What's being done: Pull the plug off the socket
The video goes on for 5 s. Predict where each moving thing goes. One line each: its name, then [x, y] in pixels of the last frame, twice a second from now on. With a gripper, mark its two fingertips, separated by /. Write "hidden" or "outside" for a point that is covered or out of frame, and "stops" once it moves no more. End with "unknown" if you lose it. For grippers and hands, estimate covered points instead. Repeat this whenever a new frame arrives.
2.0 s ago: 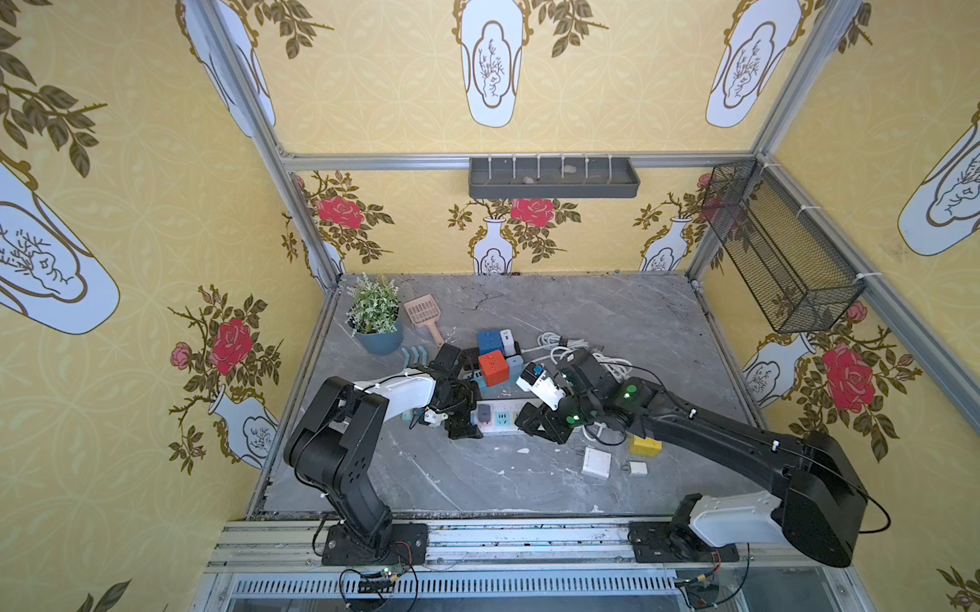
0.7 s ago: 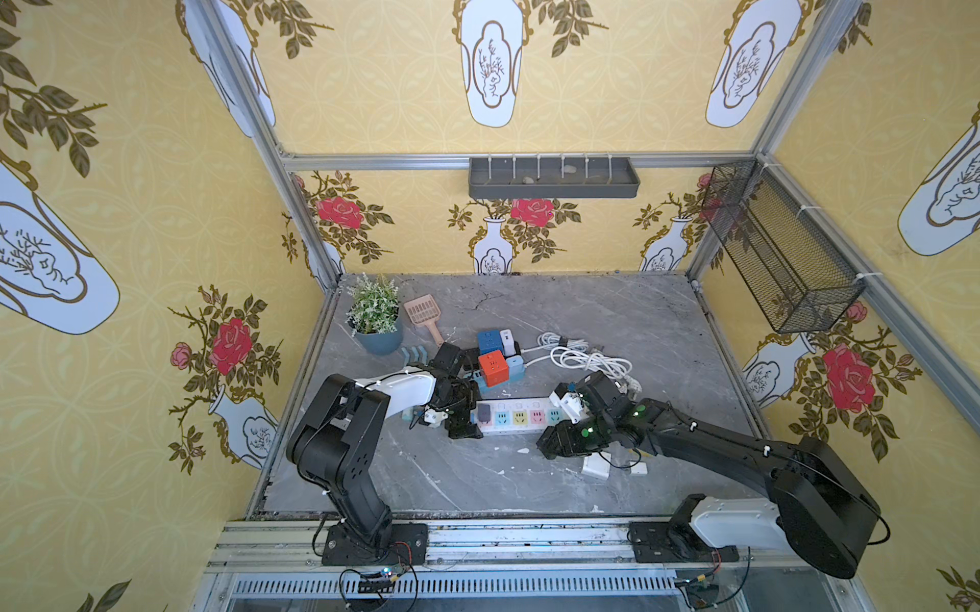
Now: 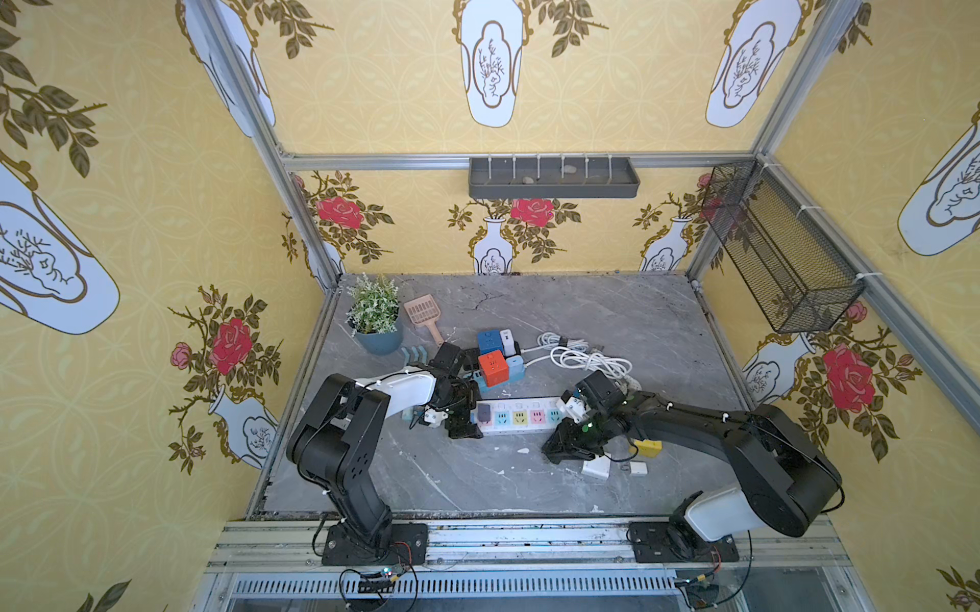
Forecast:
robot's right gripper: [546, 453]/[558, 456] [546, 451]/[564, 457] [550, 444]/[571, 448] [552, 437]/[575, 438] [543, 419]/[560, 410] [528, 412]/[537, 393] [506, 422]/[511, 401] [493, 421]/[498, 399] [482, 421]/[485, 400] stops

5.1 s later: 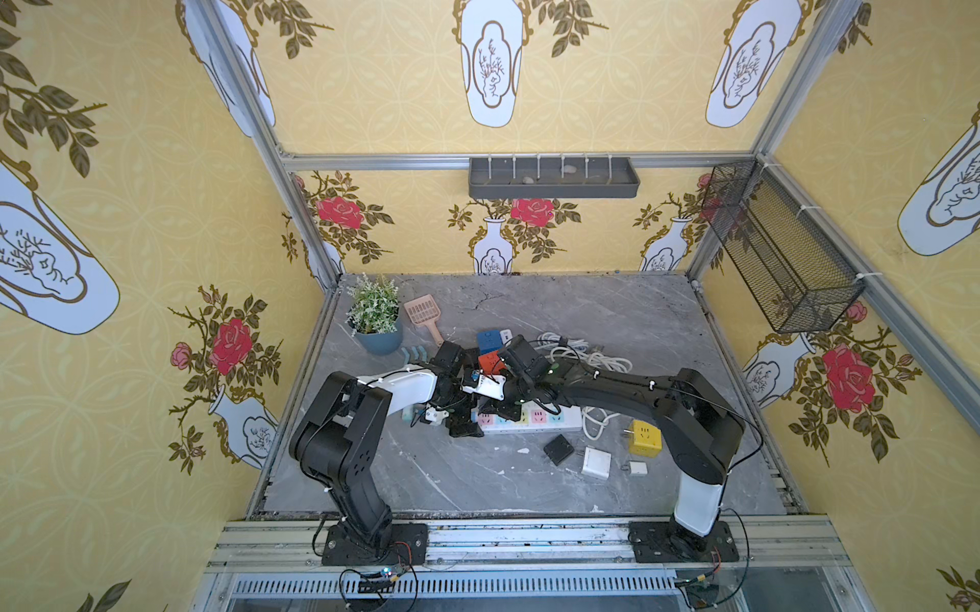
small grey plug: [482, 404] [494, 409] [502, 440] [509, 457] [516, 462] stops
robot's left gripper: [481, 436]/[481, 405] [481, 435]/[481, 405] [481, 434]/[481, 403] [481, 433]/[481, 402] [480, 432]/[479, 401] [480, 432]/[479, 401] [479, 431]/[479, 400] [473, 427]/[473, 390] [471, 419]/[470, 383] [453, 403]/[449, 372] [460, 389]/[456, 362]
robot's right gripper: [481, 411]/[483, 400] [491, 415]/[494, 404] [495, 445]/[499, 436] [502, 462]/[510, 457] [508, 466]/[521, 463] [511, 461]/[534, 459] [517, 446]/[541, 445] [523, 433]/[547, 432] [531, 420]/[555, 419] [547, 403]/[570, 398] [535, 387]/[556, 372]

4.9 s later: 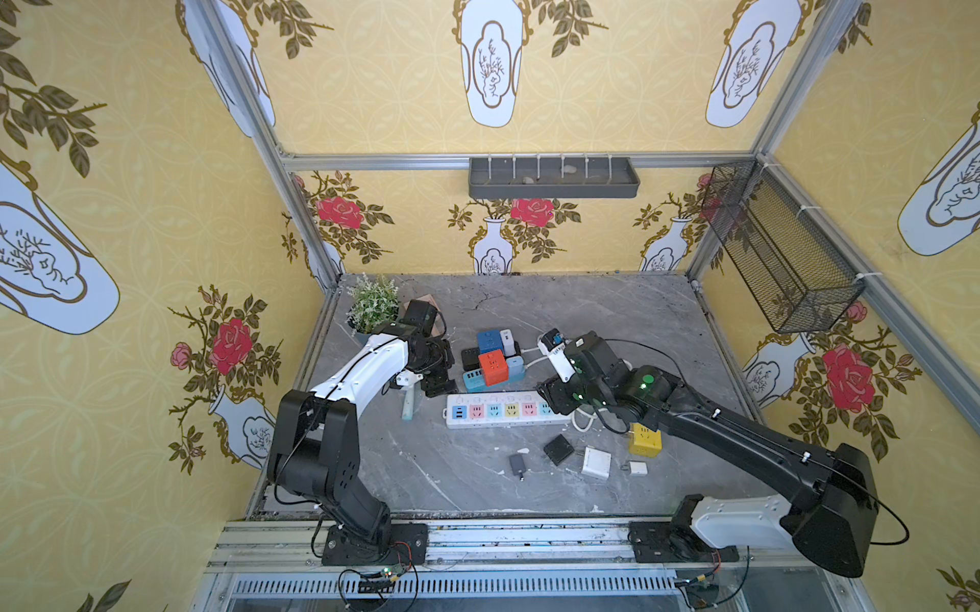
robot's left gripper: [458, 390]/[453, 362] [469, 386]/[465, 356] [475, 386]/[472, 360] [477, 387]/[475, 363] [478, 389]/[475, 368] [481, 388]/[479, 368] [480, 383]/[479, 366] [477, 374]/[475, 358] [477, 374]/[475, 358] [471, 376]/[469, 360] [468, 377]/[468, 361]
robot's right gripper: [538, 390]/[559, 376] [532, 390]/[555, 371] [525, 381]/[548, 362] [521, 377]/[543, 358] [518, 379]/[541, 360] [519, 383]/[542, 364] [518, 384]/[541, 366] [525, 378]/[548, 361] [536, 363]/[558, 350] [536, 363]/[551, 346] [527, 372]/[536, 351]

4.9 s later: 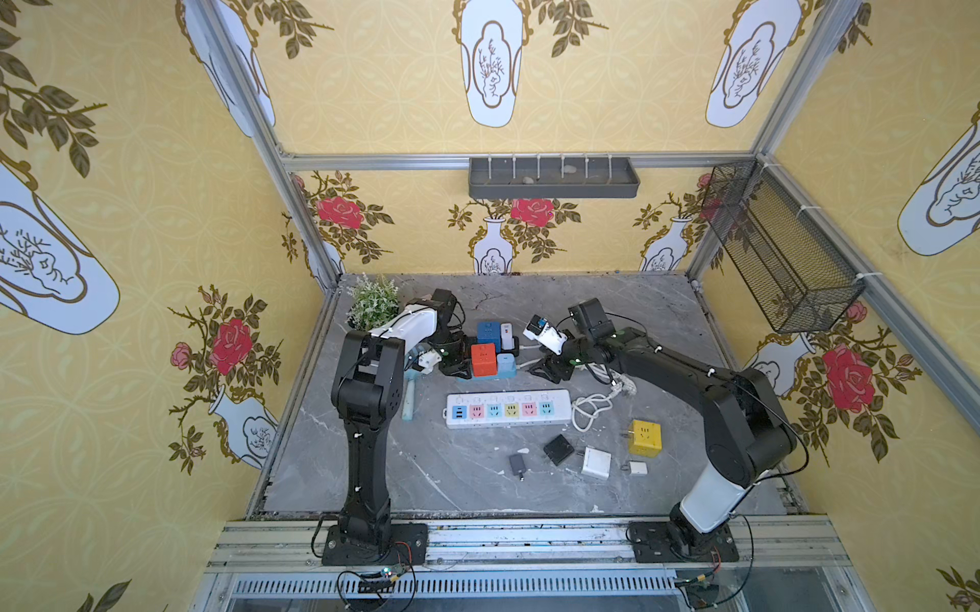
light blue plug: [505, 363] [504, 364] [504, 364] [504, 364] [504, 364] [502, 366] [506, 358] [507, 355] [511, 389] [519, 425] [523, 428]
robot's right gripper: [530, 371]/[540, 351] [518, 376]/[525, 354] [510, 373]/[516, 353] [502, 374]/[506, 359] [501, 373]/[503, 363] [501, 373]/[503, 363] [502, 368]/[504, 359] [505, 362]/[508, 353] [508, 397]/[513, 388] [513, 429]/[520, 423] [517, 427]/[525, 425]

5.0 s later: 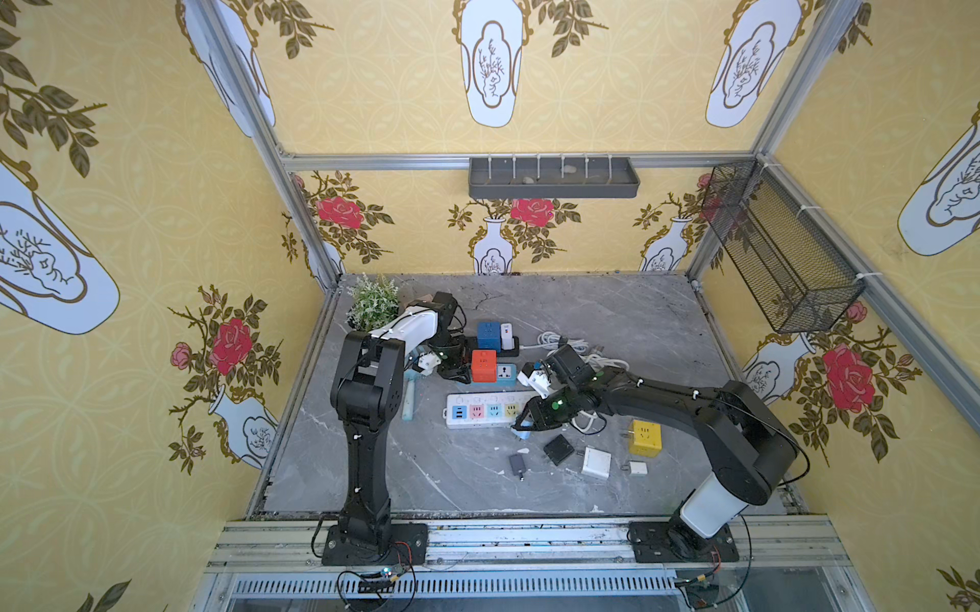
robot's right gripper: [517, 427]/[524, 426] [518, 434]/[528, 433] [517, 431]/[534, 429] [514, 408]/[531, 400] [506, 388]/[521, 361] [496, 378]/[505, 350] [484, 377]/[491, 349] [480, 376]/[484, 358] [481, 377]/[484, 357] [480, 365]/[484, 346] [486, 364]/[492, 346]

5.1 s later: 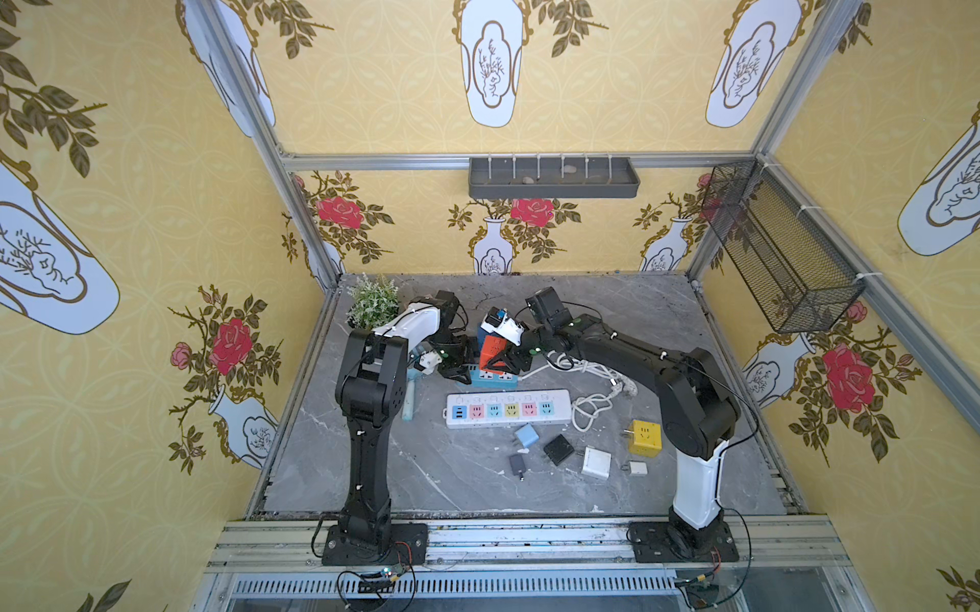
red cube adapter: [493, 352] [536, 357] [559, 388] [586, 419] [606, 429] stops
robot's left gripper: [469, 382]/[471, 366] [469, 382]/[471, 366] [470, 381]/[471, 365] [470, 381]/[470, 364] [470, 381]/[470, 364] [469, 381]/[469, 364] [468, 378]/[468, 360] [470, 375]/[470, 351] [468, 356]/[467, 328] stops
robot's right gripper: [487, 365]/[494, 347] [529, 359]/[544, 348] [547, 387]/[567, 387] [572, 412]/[596, 419] [595, 421]/[619, 434] [592, 420]/[622, 437] [588, 404]/[624, 422] [590, 390]/[627, 407] [582, 355]/[620, 363] [577, 342]/[613, 343] [575, 336]/[610, 333]

